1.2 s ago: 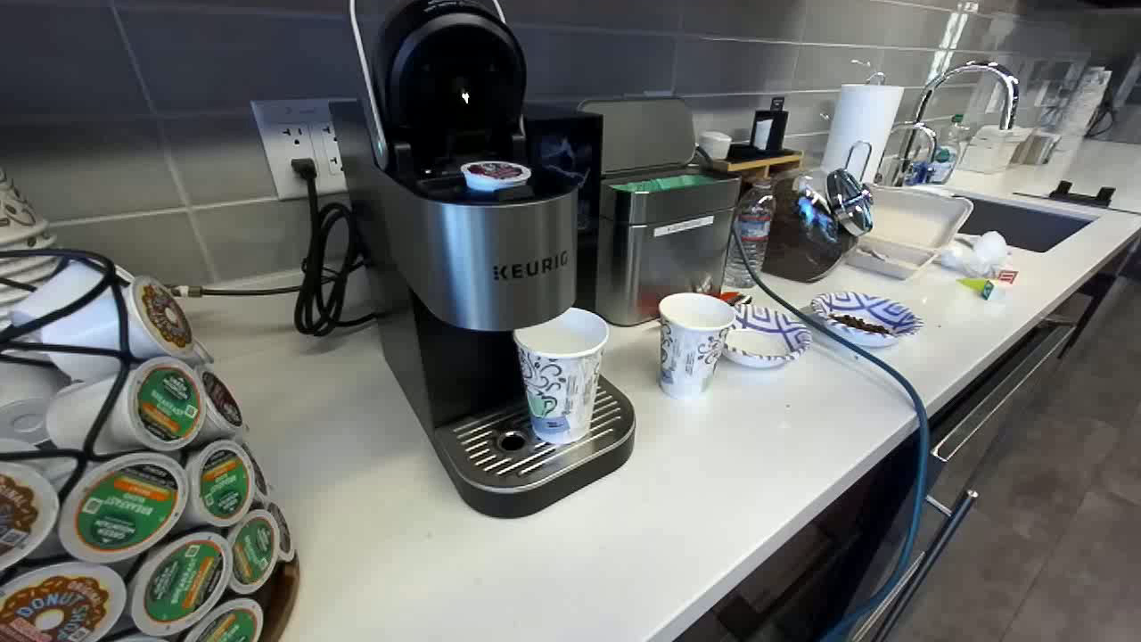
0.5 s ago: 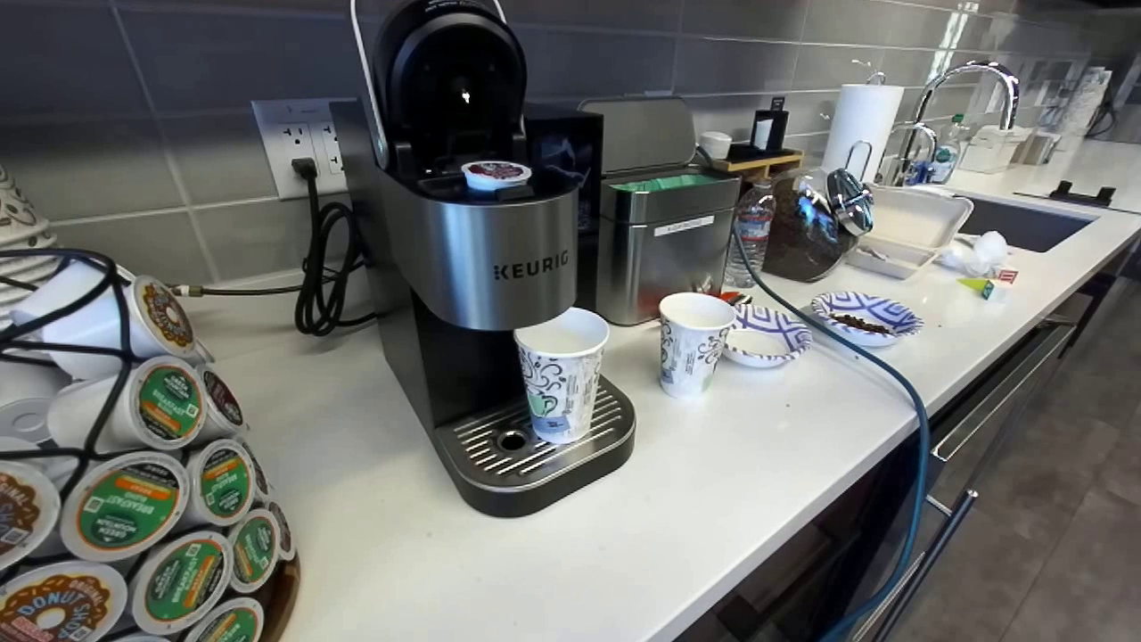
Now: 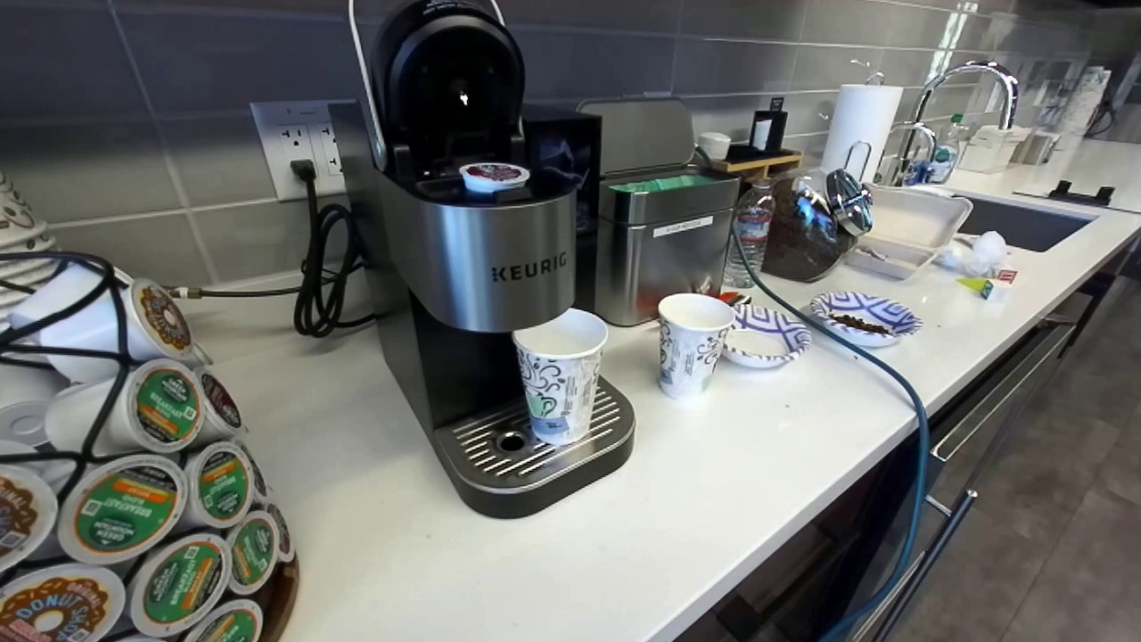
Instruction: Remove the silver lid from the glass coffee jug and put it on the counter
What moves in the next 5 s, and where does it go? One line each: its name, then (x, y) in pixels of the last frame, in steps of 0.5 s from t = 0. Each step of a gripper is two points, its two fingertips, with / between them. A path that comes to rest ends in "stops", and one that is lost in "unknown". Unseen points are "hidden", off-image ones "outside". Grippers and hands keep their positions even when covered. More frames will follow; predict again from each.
gripper: outside (1019, 132)/(995, 87) (1012, 168)/(978, 127) (935, 184)/(899, 143) (908, 203)/(875, 166) (910, 203)/(878, 166) (887, 209)/(857, 172) (880, 210)/(852, 175) (874, 211)/(850, 179) (867, 206)/(855, 190) (866, 198)/(863, 195)

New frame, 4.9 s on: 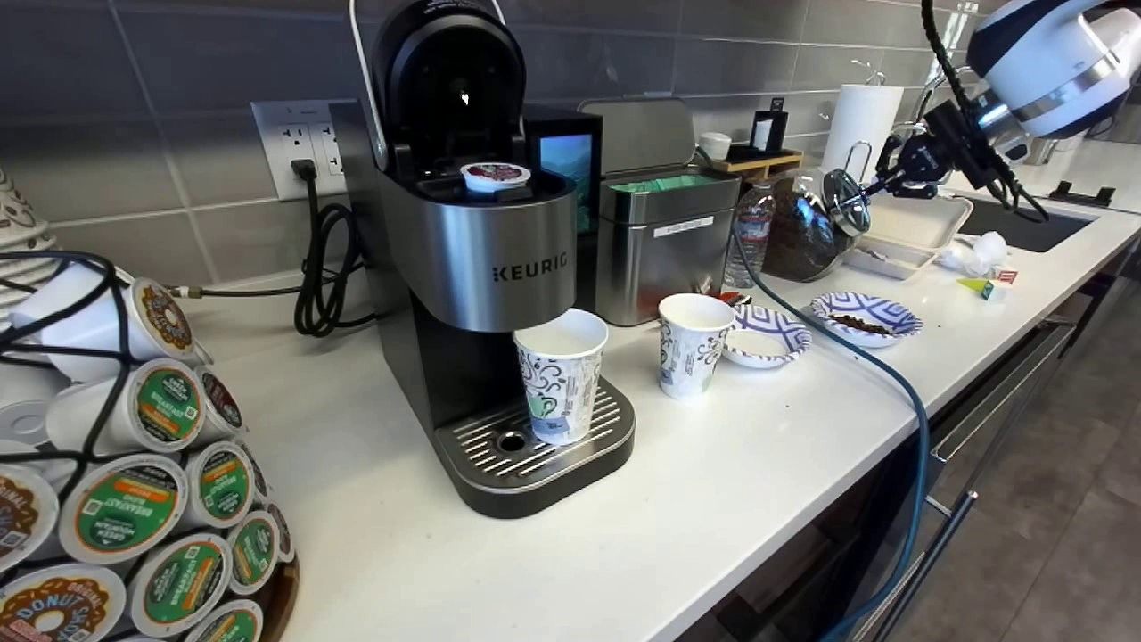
silver jug lid: (847, 202) (847, 202) (847, 202) (847, 202) (845, 202) (843, 202) (883, 203) (926, 204) (961, 210) (944, 243) (927, 276)
gripper: (864, 197)/(864, 196) (873, 210)/(858, 189) (889, 210)/(866, 173) (878, 211)/(855, 169) (862, 209)/(850, 184) (860, 209)/(849, 188) (881, 203)/(872, 182) (916, 203)/(905, 182) (992, 216)/(971, 201) (986, 238)/(959, 231) (946, 268)/(919, 268)

